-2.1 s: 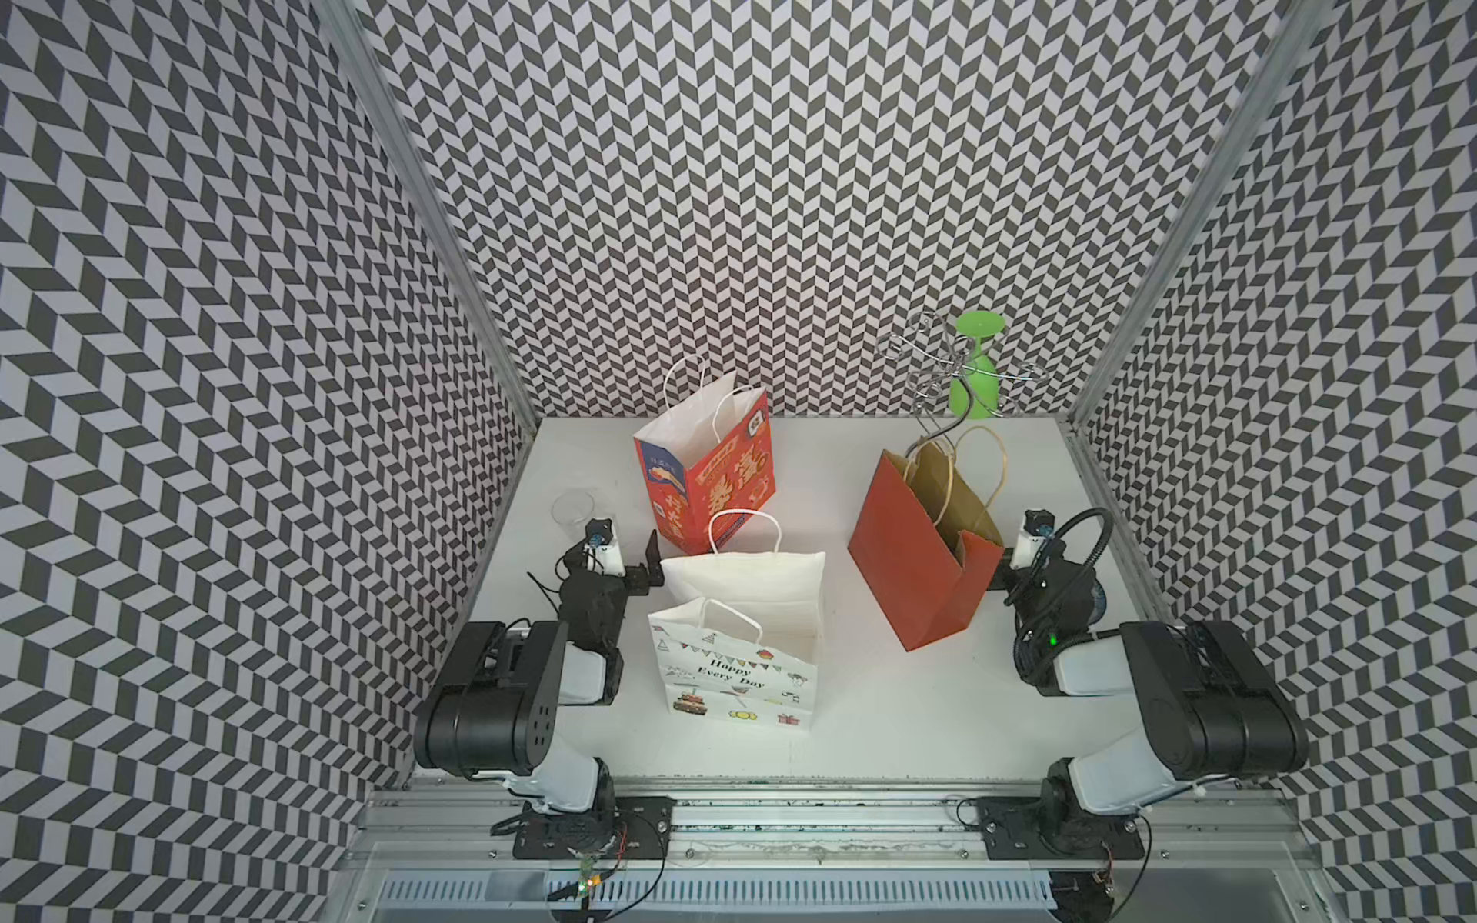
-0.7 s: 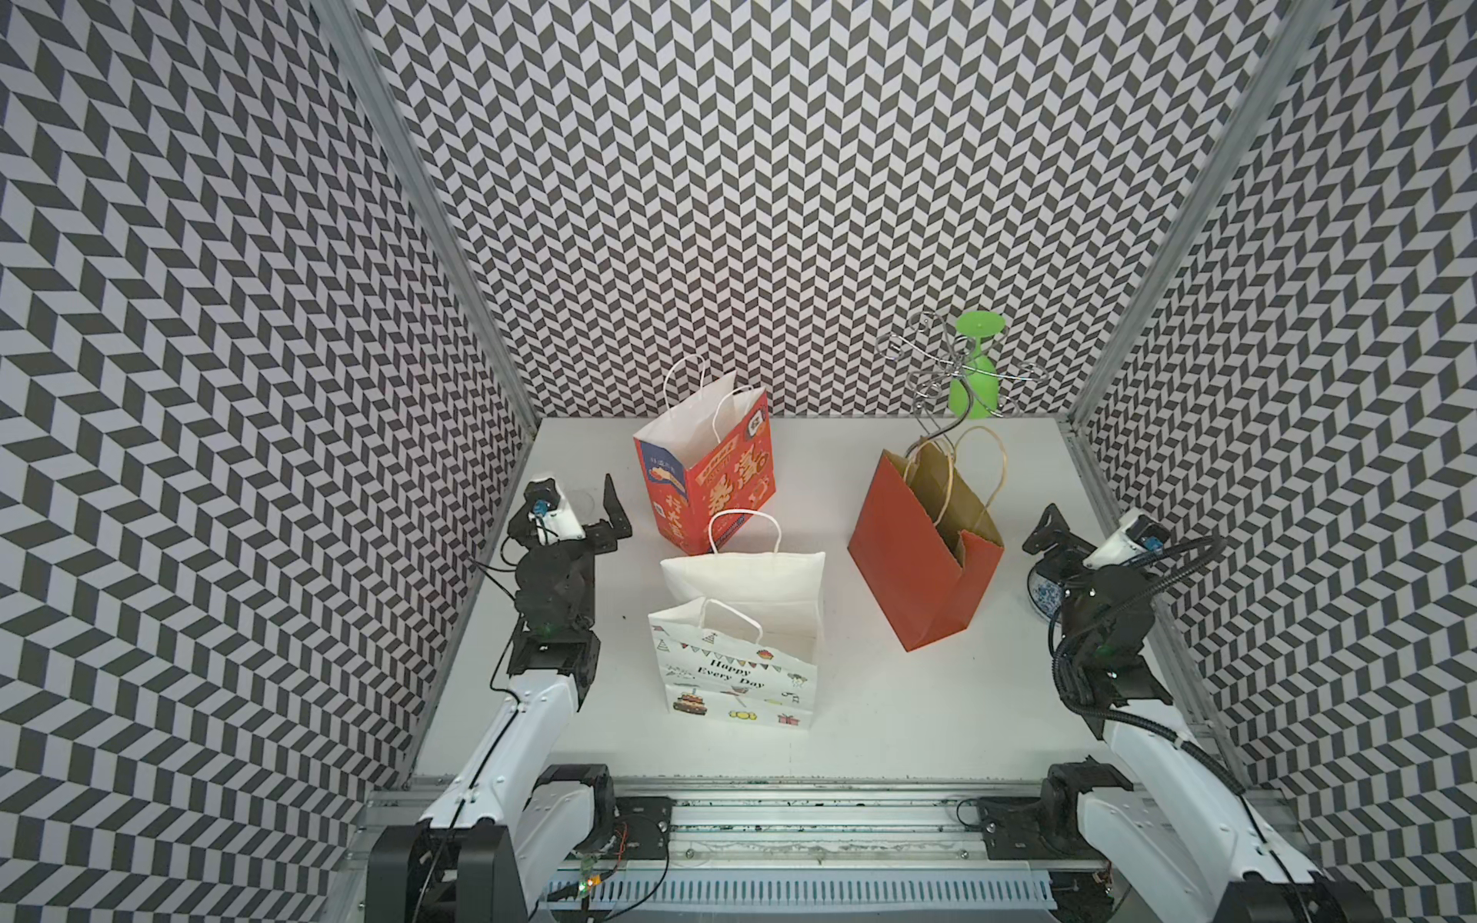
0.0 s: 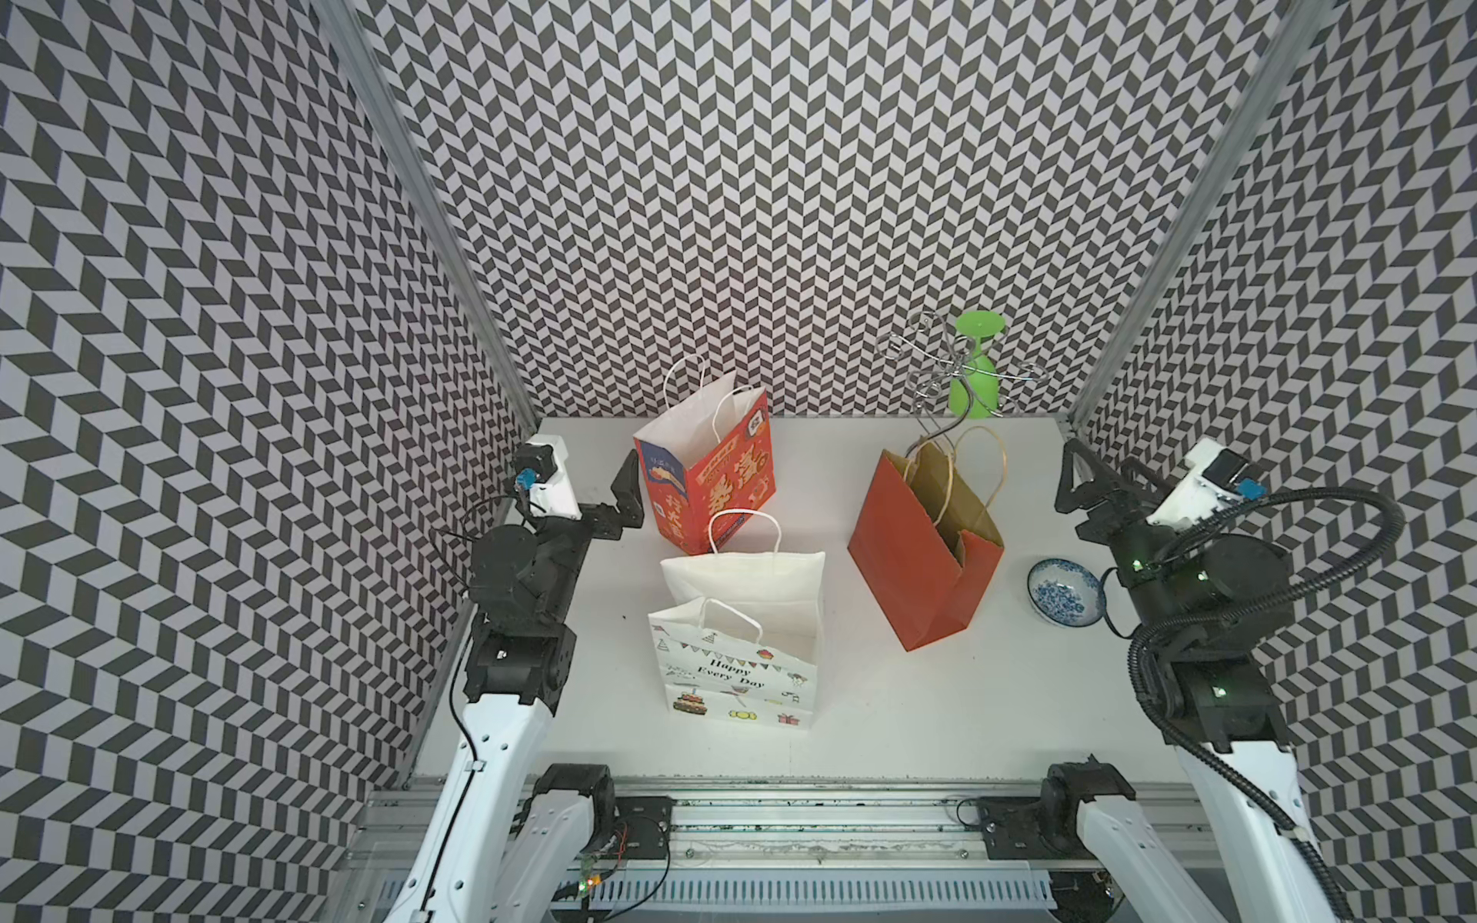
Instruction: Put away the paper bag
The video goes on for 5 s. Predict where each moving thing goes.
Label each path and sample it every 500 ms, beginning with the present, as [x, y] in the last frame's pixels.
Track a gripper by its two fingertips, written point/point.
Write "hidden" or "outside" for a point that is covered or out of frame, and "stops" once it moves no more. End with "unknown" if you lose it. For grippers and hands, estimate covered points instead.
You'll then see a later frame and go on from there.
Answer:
white Happy Every Day paper bag: [741, 639] [741, 639] [741, 639] [741, 639] [741, 639] [740, 640] [734, 646] [728, 652] [721, 660] [711, 657] [703, 654]
left gripper: [528, 445]/[635, 450] [544, 421]/[648, 449] [614, 429]/[687, 508] [660, 522]/[708, 611] [705, 570]/[727, 620] [740, 607]/[740, 626] [734, 596]/[727, 615] [728, 586]/[714, 604] [714, 576]/[731, 632] [691, 580]/[719, 660] [686, 600]/[706, 670]
right gripper: [1068, 438]/[1172, 461] [911, 509]/[950, 465] [868, 573]/[897, 502] [856, 633]/[874, 556] [843, 651]/[856, 568] [831, 669]/[840, 582] [820, 690]/[829, 608] [810, 711]/[817, 634] [791, 708]/[798, 634] [780, 684]/[799, 613] [799, 687]/[818, 612]

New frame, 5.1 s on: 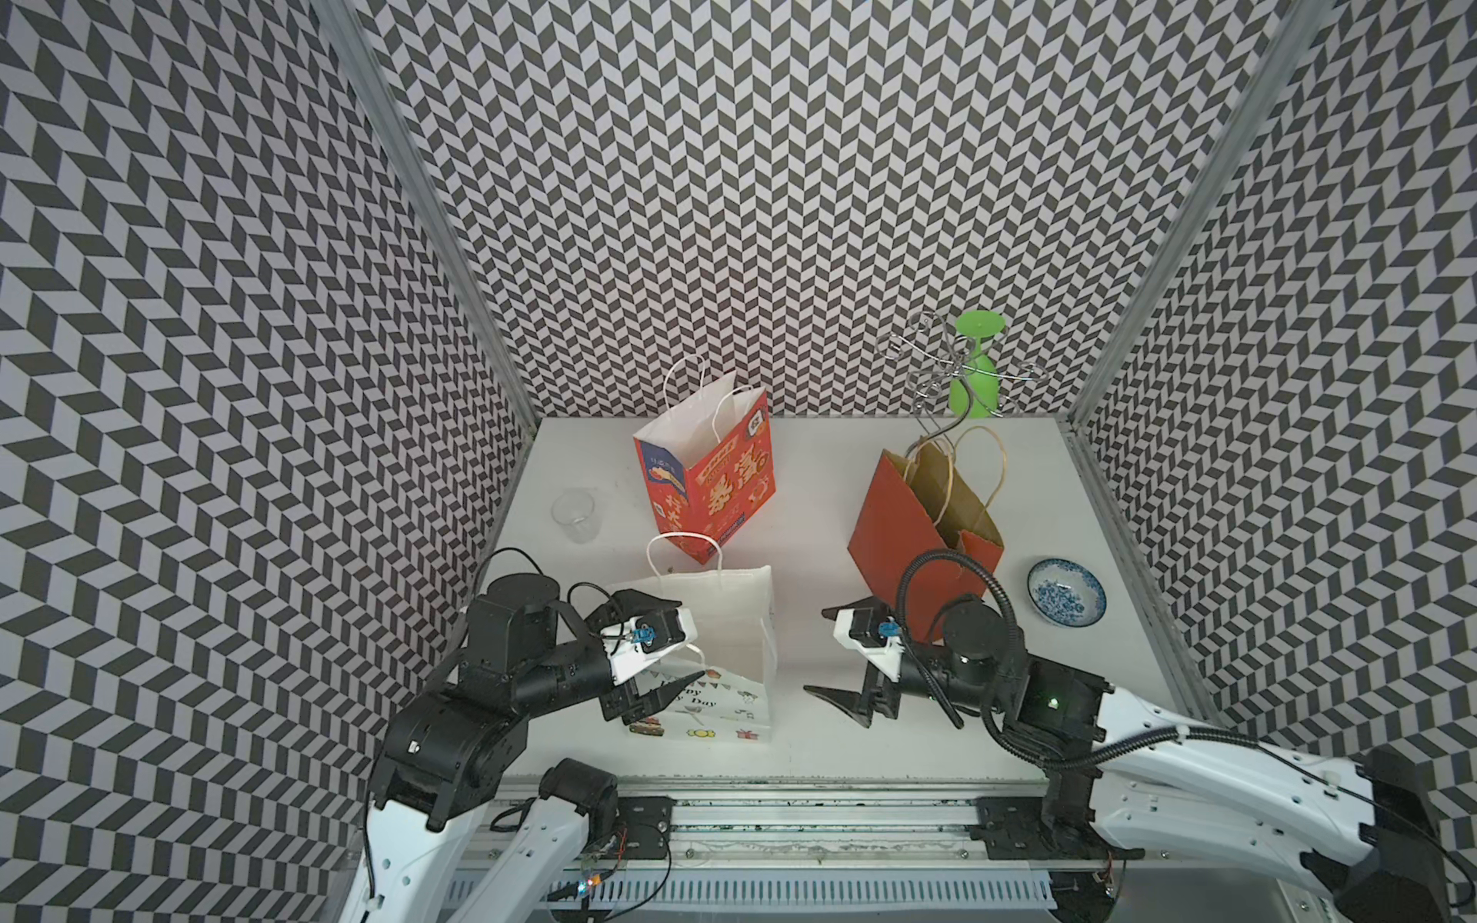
left gripper: [685, 605]/[704, 671] [688, 611]/[706, 671] [694, 615]/[710, 670] [709, 618]/[717, 653] [711, 621]/[717, 643] [718, 634]/[718, 645] [718, 639]/[718, 650] [723, 641]/[723, 650] [722, 645]/[722, 654] stops
right gripper: [803, 688]/[822, 611] [762, 720]/[780, 653] [757, 682]/[784, 633] [768, 678]/[790, 621] [768, 715]/[789, 647] [757, 710]/[779, 647] [761, 703]/[780, 641] [762, 715]/[777, 665] [770, 715]/[785, 665] [777, 711]/[784, 666] [771, 701]/[782, 650]

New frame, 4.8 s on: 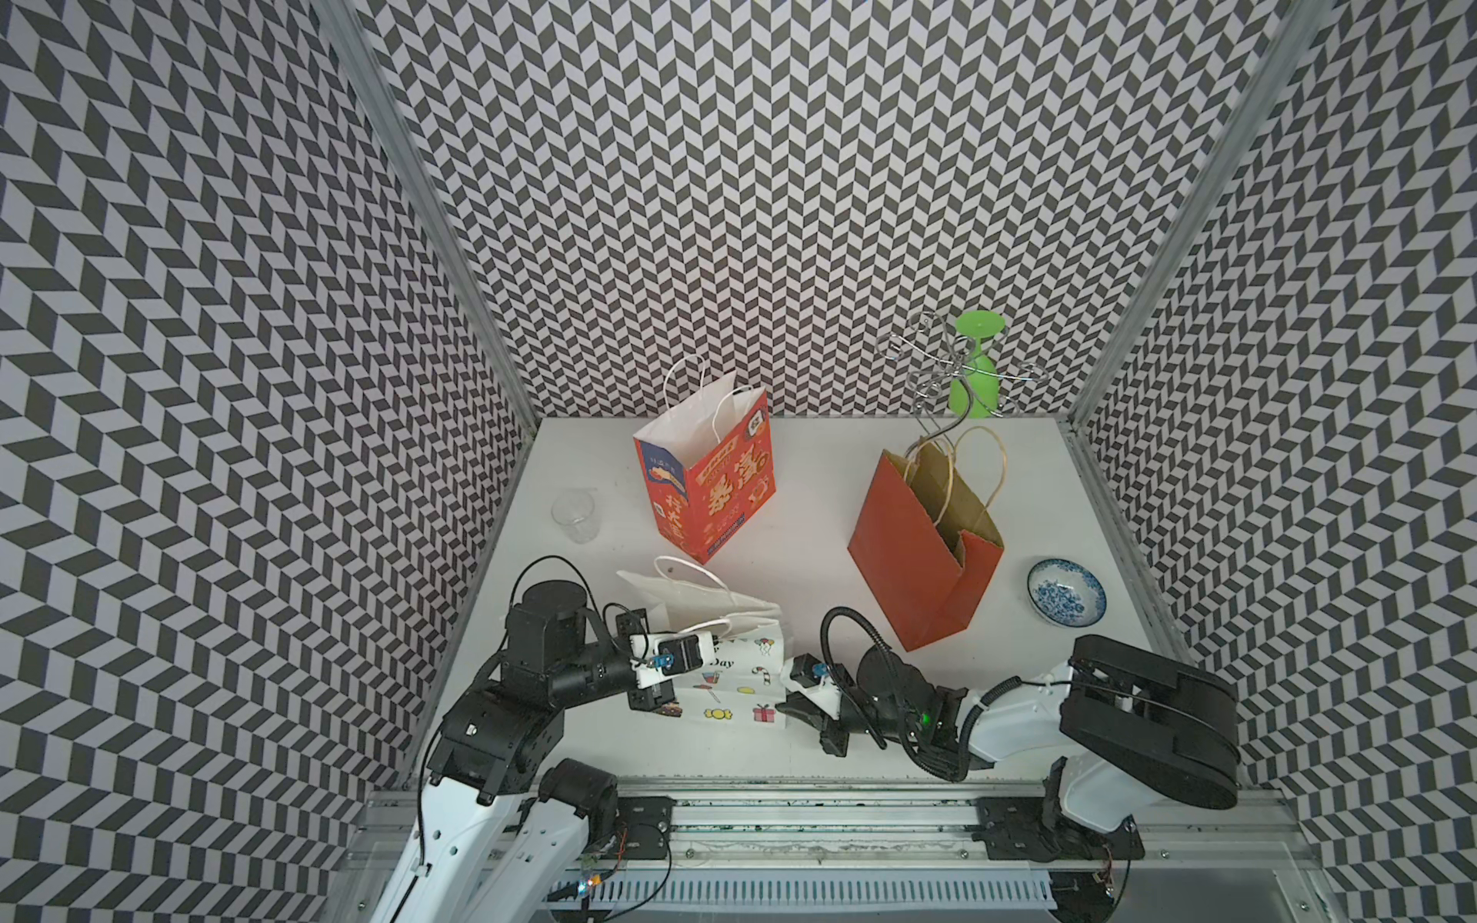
white Happy Every Day paper bag: [709, 648] [709, 646] [711, 648] [715, 654] [715, 657] [715, 654] [722, 646] [757, 630] [775, 655] stops
left gripper: [713, 648]/[713, 658] [715, 653]/[715, 662] [720, 653]/[720, 662] [719, 647]/[719, 656] [706, 617]/[718, 651] [675, 575]/[712, 653] [621, 579]/[681, 665] [649, 568]/[697, 644] [697, 598]/[732, 646] [701, 589]/[729, 639] [704, 580]/[726, 632]
right gripper: [773, 706]/[782, 665] [768, 692]/[782, 628] [750, 639]/[771, 558] [744, 633]/[753, 594] [742, 624]/[744, 615] [747, 620]/[750, 611] [757, 618]/[759, 609] [801, 607]/[803, 598] [810, 628]/[812, 618] [818, 625]/[820, 616] [826, 622]/[828, 613]

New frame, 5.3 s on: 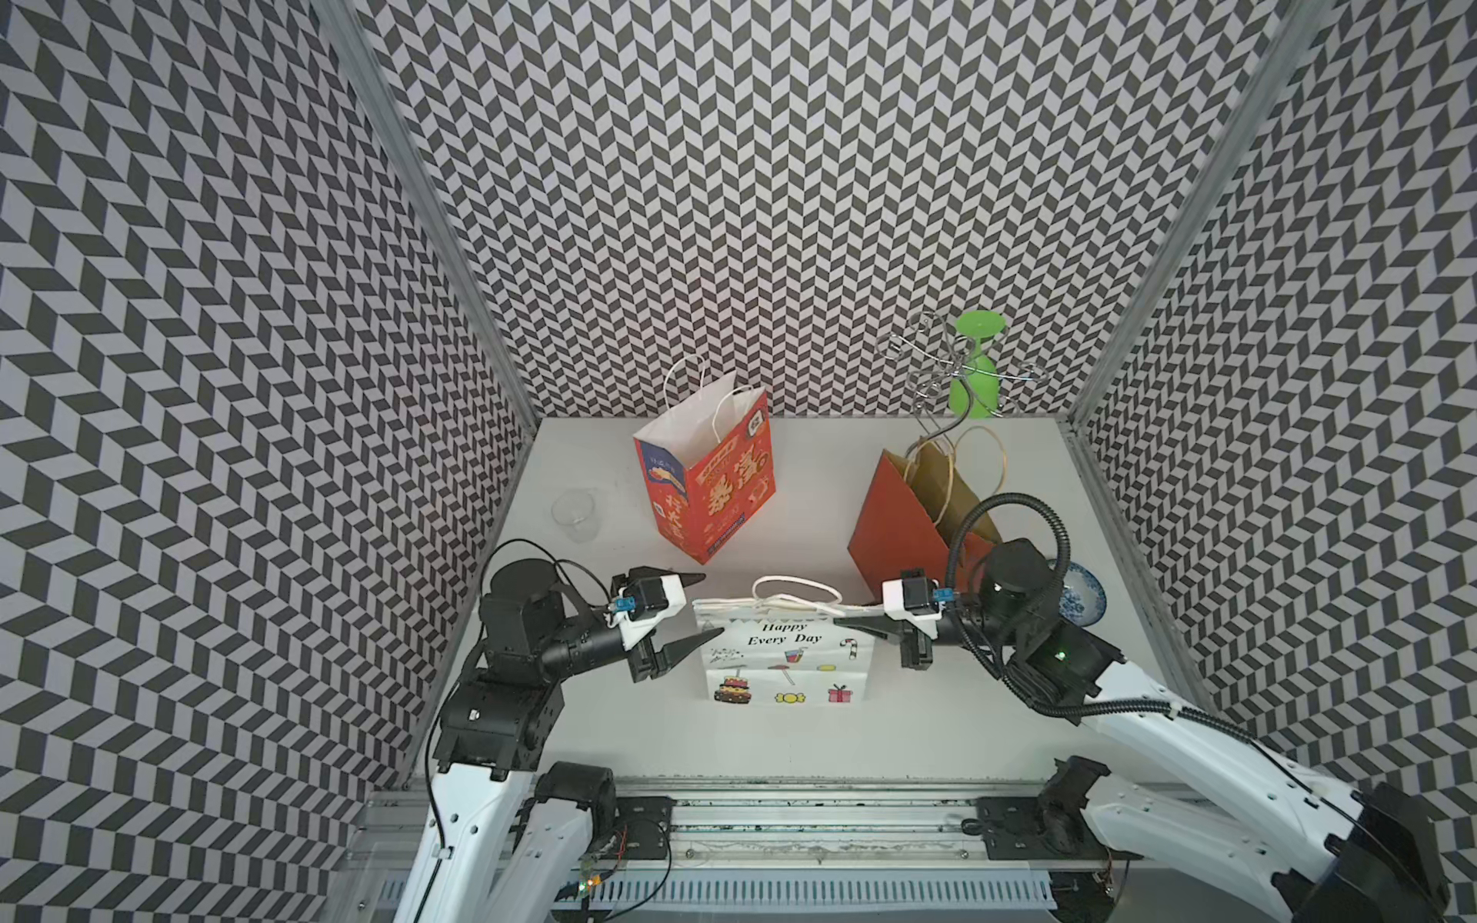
left gripper: [706, 575]/[725, 628] [720, 613]/[730, 635] [722, 634]/[729, 645] [722, 640]/[729, 650] [722, 639]/[729, 647] [717, 616]/[732, 652] [719, 598]/[732, 635] [726, 600]/[729, 608] [725, 602]/[727, 609] [725, 599]/[727, 606] [726, 583]/[728, 591]
right gripper: [831, 621]/[833, 611] [840, 613]/[842, 604] [840, 606]/[842, 599] [842, 598]/[844, 591] [844, 594]/[846, 587] [842, 595]/[845, 588] [830, 598]/[832, 591] [832, 604]/[834, 584] [849, 604]/[852, 575] [840, 608]/[842, 601] [841, 629]/[844, 623]

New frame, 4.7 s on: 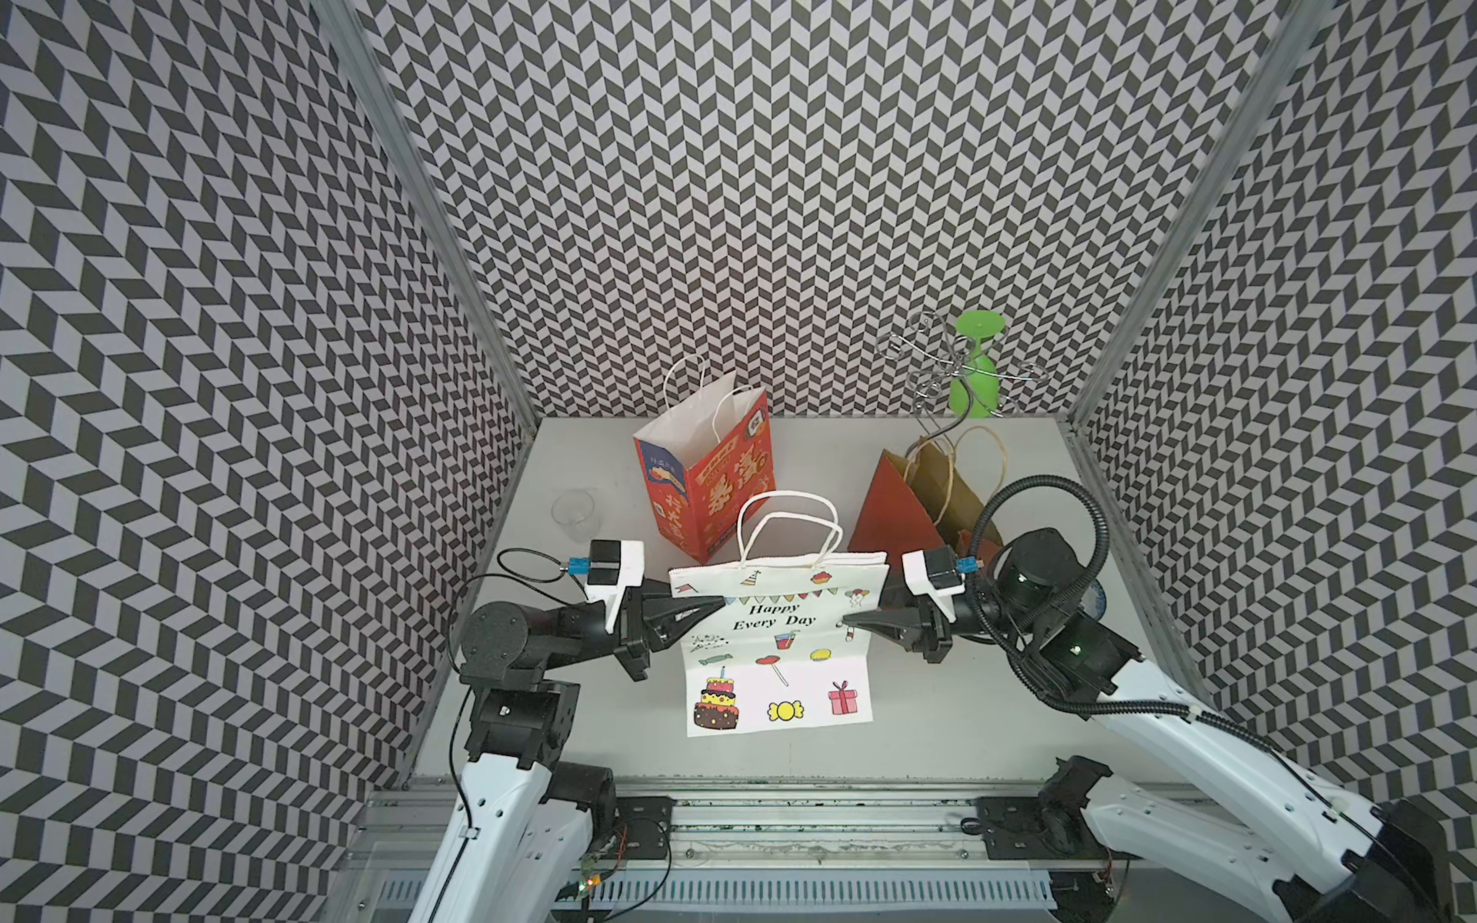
white Happy Every Day paper bag: [778, 641] [780, 625] [782, 616] [781, 614] [777, 602] [776, 602] [778, 612] [778, 610] [780, 583] [784, 564] [792, 554]
left gripper: [725, 595]/[727, 602] [727, 575]/[729, 584] [727, 565]/[729, 572] [725, 560]/[728, 567] [721, 558]/[723, 565] [714, 558]/[716, 565] [716, 565]/[718, 572] [718, 563]/[720, 570] [711, 558]/[719, 575] [652, 516]/[702, 595] [678, 548]/[721, 611]
right gripper: [840, 618]/[842, 611] [842, 637]/[845, 630] [842, 644]/[845, 637] [849, 644]/[851, 637] [877, 644]/[888, 569] [877, 648]/[886, 576] [875, 655]/[880, 589] [871, 671]/[869, 624] [831, 635]/[836, 628] [836, 620]/[839, 613] [843, 611]/[846, 604]

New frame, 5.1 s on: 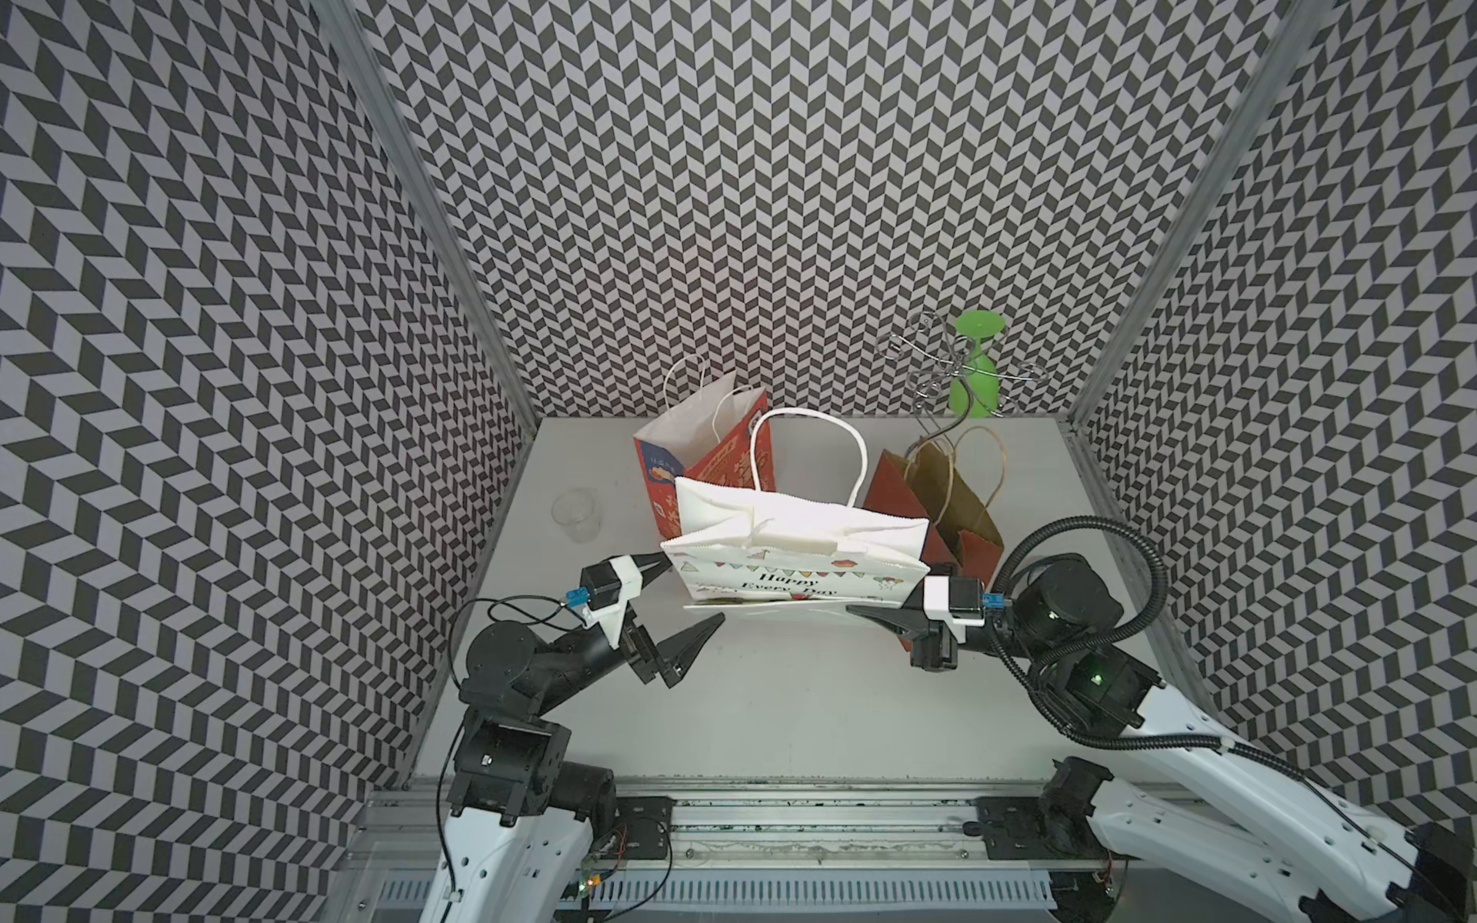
white Happy Every Day paper bag: [794, 551] [777, 581] [772, 587] [769, 583] [774, 591] [777, 604] [780, 612] [781, 614] [782, 620] [779, 613] [772, 589]
left gripper: [683, 554]/[725, 614] [719, 626]/[732, 646] [732, 608]/[734, 617] [732, 606]/[734, 613] [735, 610]/[736, 619] [736, 619]/[736, 626] [738, 624]/[738, 631] [738, 625]/[738, 634] [738, 629]/[738, 637] [737, 624]/[737, 632] [732, 610]/[734, 619]
right gripper: [845, 609]/[847, 602] [834, 631]/[837, 624] [832, 632]/[834, 625] [835, 647]/[837, 640] [835, 629]/[836, 622] [835, 609]/[837, 602] [835, 588]/[836, 579] [834, 573]/[835, 566] [837, 553]/[840, 546] [846, 555]/[853, 531] [860, 598]/[881, 533]

